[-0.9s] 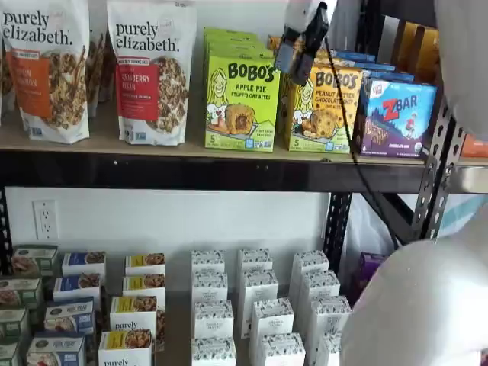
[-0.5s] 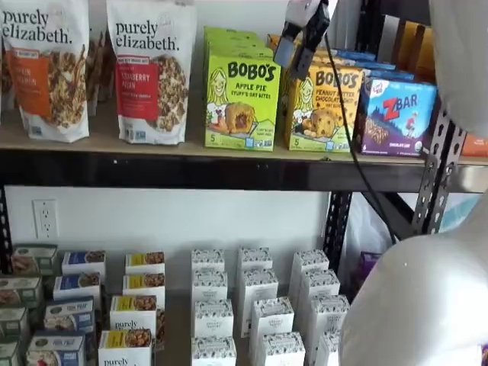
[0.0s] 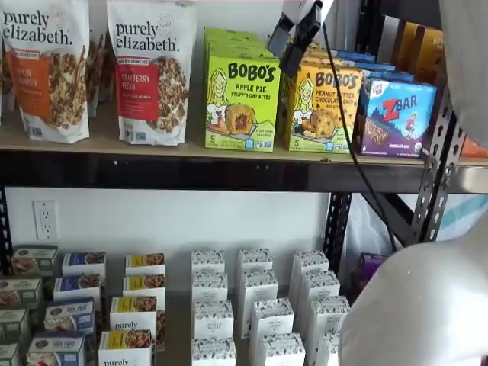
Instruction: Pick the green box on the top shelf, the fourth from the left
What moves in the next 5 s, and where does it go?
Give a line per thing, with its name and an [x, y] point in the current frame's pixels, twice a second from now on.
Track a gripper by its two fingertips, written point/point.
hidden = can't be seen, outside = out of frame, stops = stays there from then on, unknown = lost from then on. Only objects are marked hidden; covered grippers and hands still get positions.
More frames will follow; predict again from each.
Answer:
black two-finger gripper: [287, 73]/[273, 53] [276, 72]/[268, 46] [273, 70]/[266, 44] [271, 70]/[264, 45] [271, 72]/[263, 48] [271, 74]/[263, 51] [271, 76]/[262, 53] [272, 81]/[264, 55] [273, 84]/[265, 56] [271, 86]/[264, 56] [269, 88]/[262, 58]

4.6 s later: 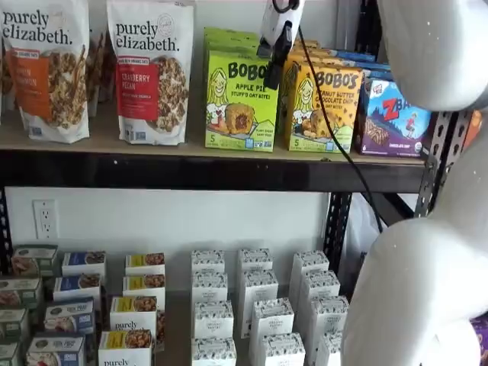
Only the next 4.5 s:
green Bobo's apple pie box: [242, 101] [242, 101] [242, 101] [242, 101] [242, 100] [243, 100] [247, 100] [256, 102] [266, 106] [271, 107]
black two-finger gripper: [271, 87]/[263, 56] [268, 88]/[262, 58] [266, 88]/[261, 59] [264, 89]/[260, 61] [263, 88]/[261, 72] [263, 87]/[262, 76] [268, 85]/[267, 75] [275, 82]/[274, 72] [283, 82]/[282, 72] [289, 83]/[287, 73]

